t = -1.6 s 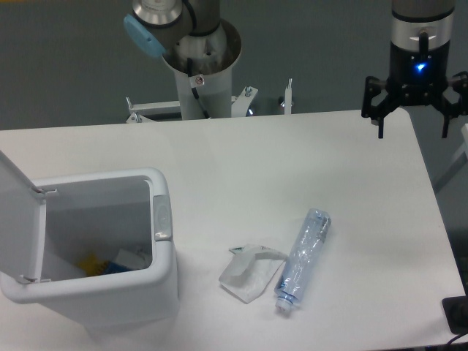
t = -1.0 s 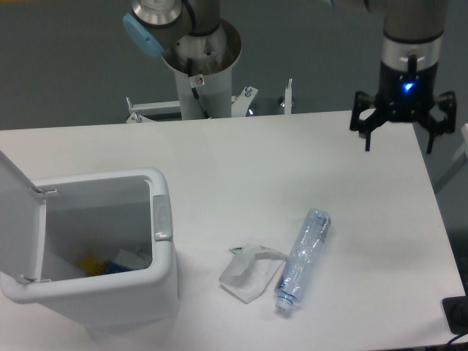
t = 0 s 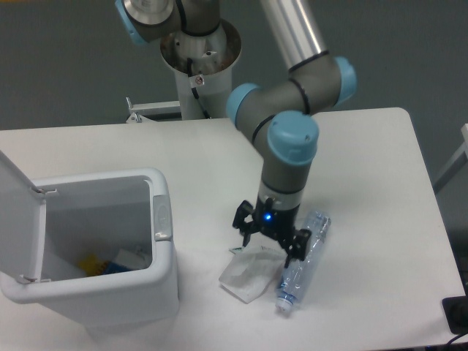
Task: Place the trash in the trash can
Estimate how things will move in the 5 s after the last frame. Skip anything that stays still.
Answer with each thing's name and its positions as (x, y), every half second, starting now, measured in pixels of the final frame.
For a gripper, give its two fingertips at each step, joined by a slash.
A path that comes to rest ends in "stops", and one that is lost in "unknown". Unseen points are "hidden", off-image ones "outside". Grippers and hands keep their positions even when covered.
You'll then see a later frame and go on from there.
crumpled white wrapper: (251, 272) (252, 271) (253, 271) (264, 273) (285, 279) (276, 280) (208, 272) (141, 265) (112, 264) (113, 267) (113, 268)
gripper: (286, 264)/(248, 245) (252, 275)/(219, 253) (232, 270)/(230, 269) (232, 271)/(232, 271) (255, 279)/(255, 279) (274, 263)/(274, 263) (162, 224)/(162, 224) (90, 214)/(28, 193) (145, 210)/(73, 195) (350, 245)/(293, 246) (340, 284)/(294, 280)

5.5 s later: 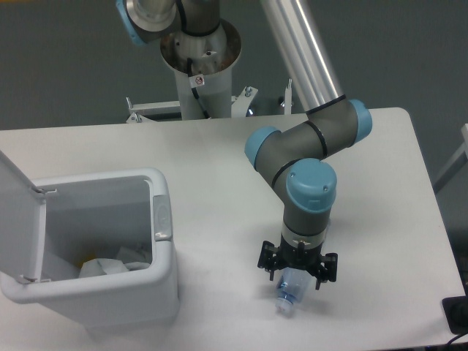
clear plastic bottle: (303, 260) (303, 260) (303, 260) (303, 260) (301, 260) (306, 262) (328, 272) (311, 269) (188, 252) (120, 245) (100, 244)
gripper: (316, 284)/(274, 276) (312, 288)/(273, 272) (310, 287)/(272, 271) (310, 287)/(277, 273) (305, 285)/(281, 274) (305, 284)/(283, 275) (334, 291)/(306, 287) (340, 299)/(304, 301) (227, 274)/(184, 274) (86, 268)/(42, 260) (140, 256)/(69, 247)

